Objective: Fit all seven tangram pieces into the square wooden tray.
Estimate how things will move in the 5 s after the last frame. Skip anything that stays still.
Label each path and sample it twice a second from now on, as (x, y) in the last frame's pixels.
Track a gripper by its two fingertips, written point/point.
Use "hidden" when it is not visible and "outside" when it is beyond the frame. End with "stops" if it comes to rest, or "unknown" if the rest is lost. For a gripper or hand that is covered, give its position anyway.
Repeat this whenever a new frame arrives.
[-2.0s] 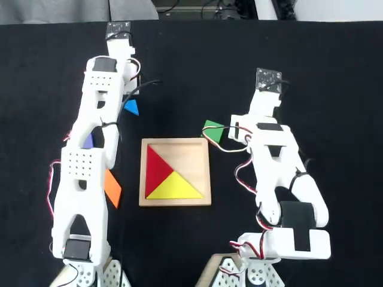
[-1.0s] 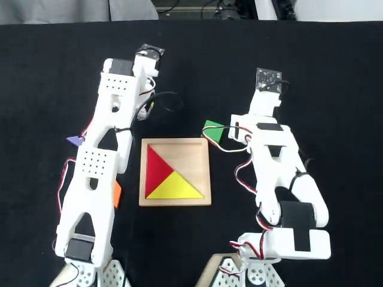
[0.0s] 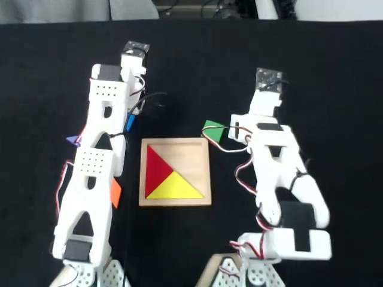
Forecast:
blue triangle: (127, 124) (127, 124) (124, 129) (120, 135) (119, 137) (119, 137) (119, 137) (120, 138) (124, 136) (129, 132) hidden
left gripper: (137, 114)/(131, 115) (139, 116)/(133, 117) (129, 119)/(121, 123) (119, 122)/(109, 128) (120, 133)/(107, 133) (128, 149)/(111, 137) (132, 145)/(116, 134) (131, 145)/(118, 134) (134, 143)/(122, 132) (151, 148)/(141, 137) (168, 160)/(164, 148)

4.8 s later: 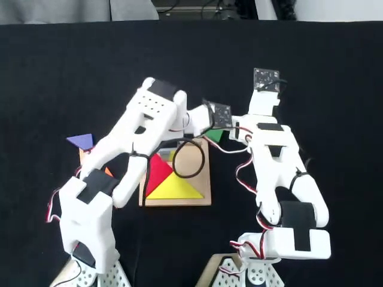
blue triangle: hidden hidden (169, 155) (165, 154) (162, 152) (159, 150) stops
left gripper: (169, 160)/(165, 148) (168, 161)/(163, 148) (169, 160)/(163, 148) (177, 161)/(170, 148) (173, 159)/(166, 147) (167, 149)/(159, 138) (167, 130)/(158, 120) (122, 73)/(109, 80) (35, 100)/(28, 113) (34, 158)/(28, 167) (54, 198)/(47, 203)
right gripper: (252, 139)/(260, 140) (252, 139)/(260, 140) (252, 139)/(260, 140) (252, 139)/(260, 140) (252, 139)/(260, 140) (252, 139)/(260, 140) (252, 139)/(260, 140) (252, 139)/(260, 140) (252, 139)/(260, 140) (236, 145)/(248, 141) (220, 148)/(233, 135)

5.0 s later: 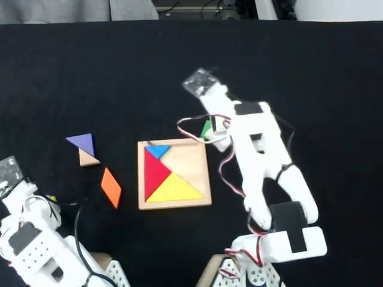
green square: (212, 131) hidden (207, 137) (199, 127) hidden hidden hidden hidden hidden (169, 163) (168, 163)
right gripper: (220, 148)/(233, 135) (208, 145)/(221, 131) (204, 144)/(216, 131) (196, 135)/(209, 122) (177, 152)/(190, 140) (167, 169)/(179, 157) (165, 172)/(177, 159) (162, 171)/(175, 157) (162, 171)/(175, 157) (183, 170)/(189, 161) (179, 172)/(186, 163)

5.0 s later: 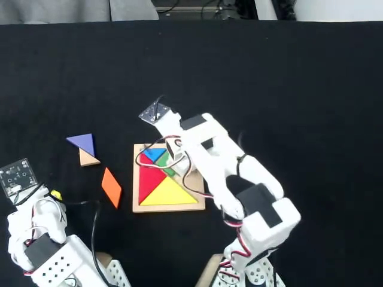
left gripper: (57, 193)/(49, 200) (57, 193)/(49, 200) (57, 193)/(49, 200) (62, 180)/(53, 187) (69, 164)/(58, 171) (79, 148)/(63, 161) (89, 133)/(69, 154) (96, 125)/(72, 150) (98, 128)/(73, 153) (99, 131)/(73, 155) (97, 133)/(74, 155)
right gripper: (179, 172)/(186, 163) (169, 171)/(177, 163) (182, 163)/(189, 155) (202, 150)/(210, 145) (222, 137)/(231, 134) (226, 135)/(236, 133) (226, 135)/(235, 133) (226, 136)/(235, 133) (225, 136)/(235, 134) (224, 138)/(233, 135) (222, 140)/(232, 137)

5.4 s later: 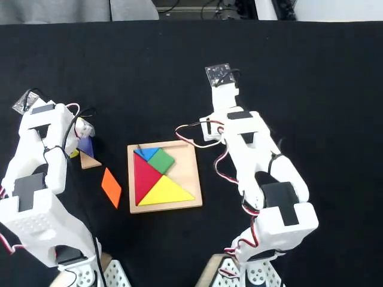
purple triangle: (84, 144) (87, 132) (144, 137) (171, 147) (182, 157) (183, 169) (182, 167) (181, 166) (181, 165) (180, 163) (179, 160)
left gripper: (92, 134)/(74, 154) (96, 120)/(77, 141) (159, 124)/(135, 138) (182, 137)/(162, 148) (193, 148)/(174, 159) (196, 160)/(175, 170) (141, 168)/(124, 179) (87, 176)/(74, 187) (66, 179)/(54, 191) stops
right gripper: (222, 140)/(232, 137) (222, 140)/(232, 137) (230, 137)/(240, 135) (247, 134)/(257, 134) (254, 132)/(263, 133) (254, 132)/(263, 133) (230, 149)/(238, 147) (205, 166)/(213, 161) (189, 176)/(196, 169) (184, 173)/(191, 165) (186, 163)/(193, 156)

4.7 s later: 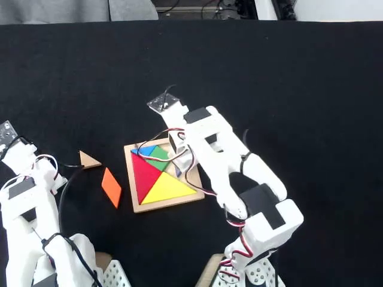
purple triangle: (179, 161) (179, 160) (180, 157) (180, 156) (179, 154) (177, 152) (174, 149) stops
left gripper: (66, 180)/(54, 192) (66, 180)/(54, 192) (66, 180)/(54, 192) (66, 180)/(54, 192) (66, 180)/(54, 192) (66, 180)/(54, 192) (66, 180)/(54, 192) (66, 180)/(54, 192) (66, 180)/(53, 192) (70, 175)/(56, 184) (76, 166)/(60, 171)
right gripper: (184, 169)/(191, 162) (186, 159)/(193, 153) (186, 153)/(194, 147) (196, 153)/(203, 147) (192, 148)/(199, 142) (188, 146)/(195, 140) (185, 149)/(192, 143) (182, 157)/(190, 151) (177, 162)/(185, 155) (193, 155)/(201, 149) (212, 150)/(221, 145)

